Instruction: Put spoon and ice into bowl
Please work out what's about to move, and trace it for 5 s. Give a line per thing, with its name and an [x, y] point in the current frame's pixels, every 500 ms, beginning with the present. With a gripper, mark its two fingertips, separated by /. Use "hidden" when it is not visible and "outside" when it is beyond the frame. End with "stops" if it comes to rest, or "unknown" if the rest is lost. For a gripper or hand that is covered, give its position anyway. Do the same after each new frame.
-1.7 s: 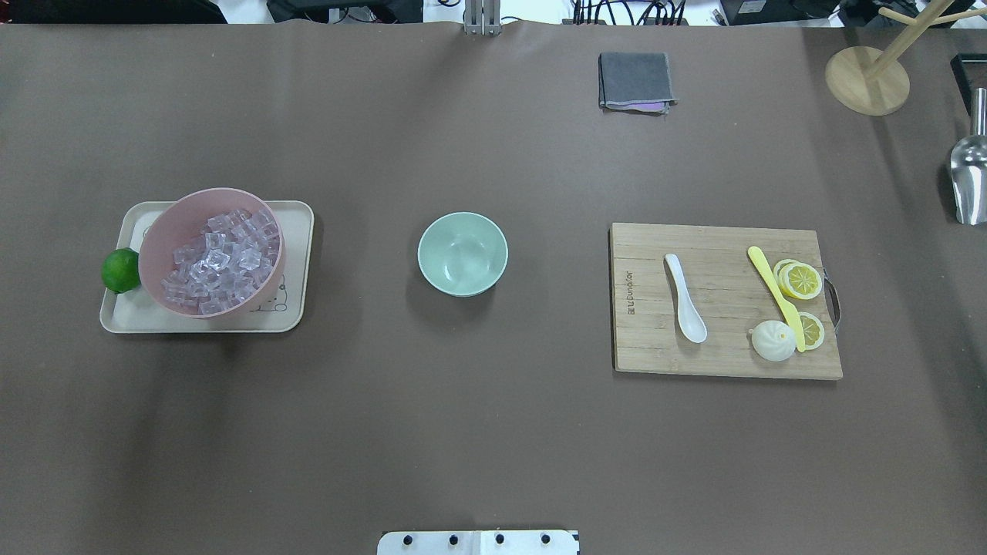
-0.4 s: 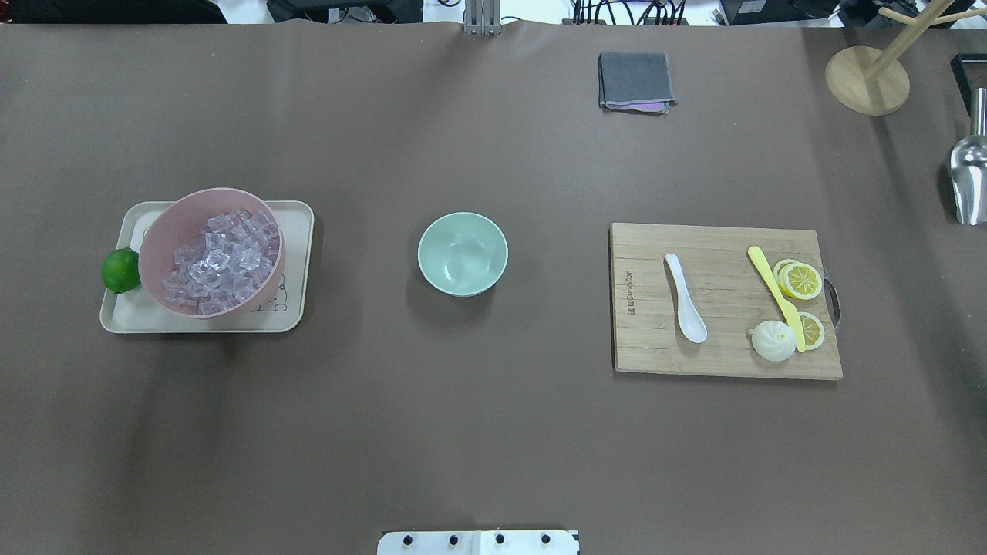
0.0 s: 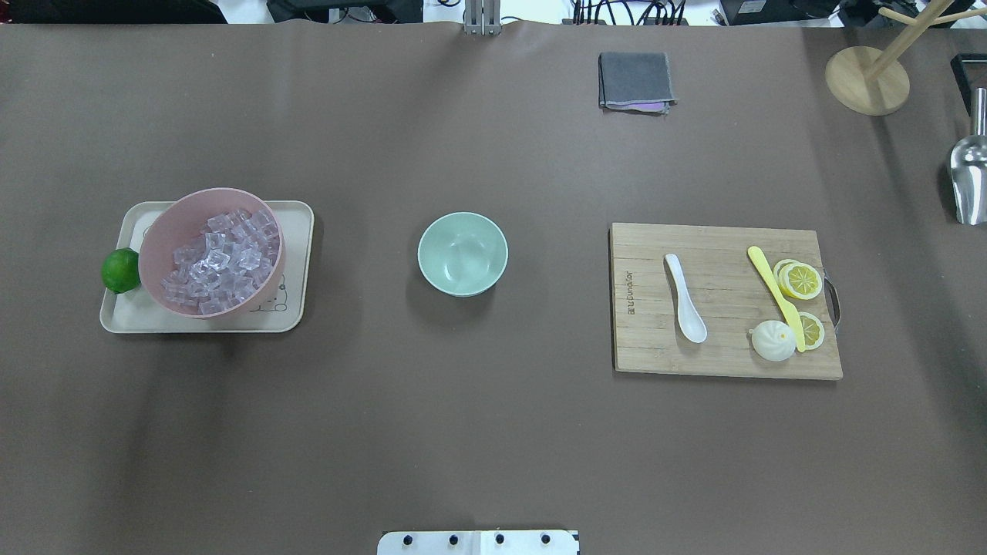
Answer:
robot's left gripper: outside outside outside outside outside outside outside outside/[2, 179] [27, 158]/[85, 171] [102, 174]/[158, 190] [119, 184]/[174, 201]
robot's right gripper: outside outside outside outside outside [984, 208]/outside [865, 207]/[915, 202] [750, 232]/[804, 232] [686, 261]/[739, 260] [672, 282]/[719, 278] [665, 290]/[705, 286]

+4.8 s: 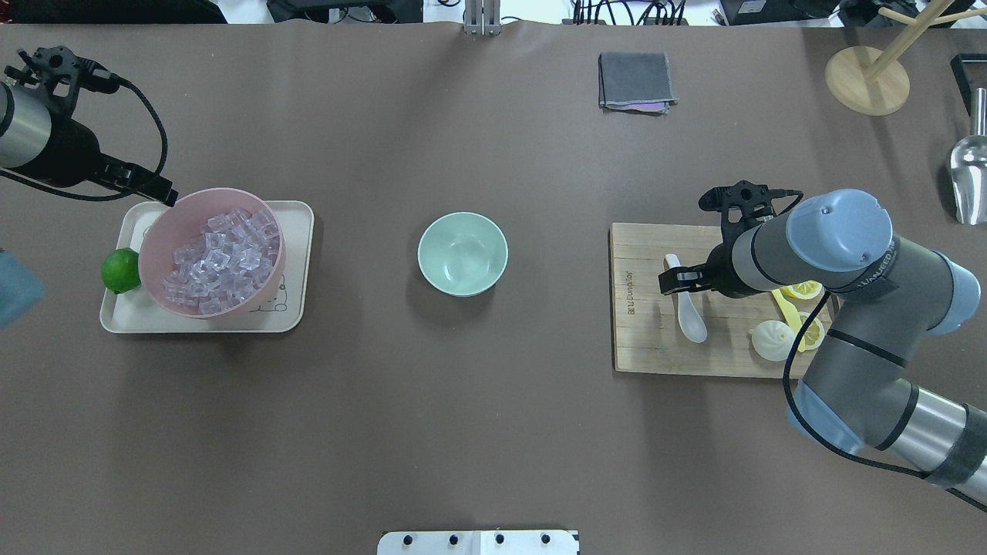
white ceramic spoon: [686, 301] [685, 301] [684, 302] [637, 285] [570, 260] [512, 249] [490, 237] [483, 238] [481, 243] [478, 247] [477, 250]
clear ice cube: [236, 261] [236, 261] [236, 261] [236, 261] [236, 261] [236, 261] [236, 261] [236, 261] [232, 259] [228, 257] [254, 245]
robot's left gripper: [115, 181]/[171, 198] [119, 185]/[174, 202] [118, 186]/[174, 203] [133, 193]/[188, 208] [165, 213]/[215, 230] [184, 230]/[228, 247] [189, 234]/[232, 251] [199, 241]/[241, 258] [200, 244]/[237, 259] [210, 251]/[225, 257] [239, 239]/[255, 245]
robot's right gripper: [668, 288]/[711, 284] [664, 292]/[697, 289] [670, 294]/[686, 292] [647, 281]/[657, 280] [568, 246]/[578, 248] [511, 233]/[521, 237] [494, 220]/[503, 226] [487, 213]/[501, 223] [472, 197]/[515, 226] [471, 189]/[519, 221] [510, 181]/[563, 211]

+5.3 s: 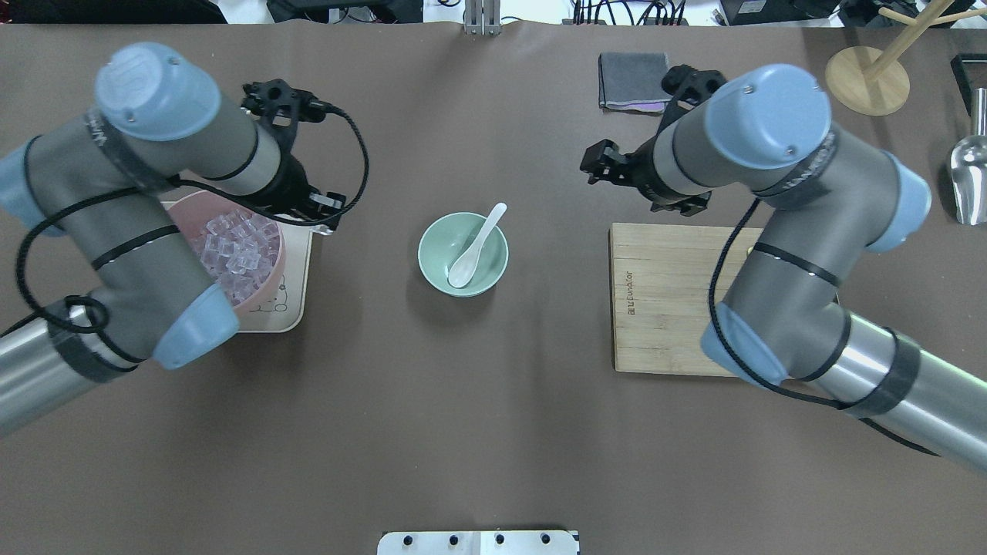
clear ice cube: [325, 227] [426, 233] [439, 239] [453, 244] [463, 248] stops
robot's left gripper: [319, 217]/[336, 221] [418, 227]/[435, 229] [406, 227]/[457, 232] [269, 198]/[327, 211] [36, 156]/[94, 179] outside outside outside outside outside outside
robot's right gripper: [597, 178]/[655, 203] [715, 173]/[776, 187] [748, 173]/[810, 184] [799, 167]/[861, 173] [885, 168]/[946, 167] [982, 166]/outside outside stops

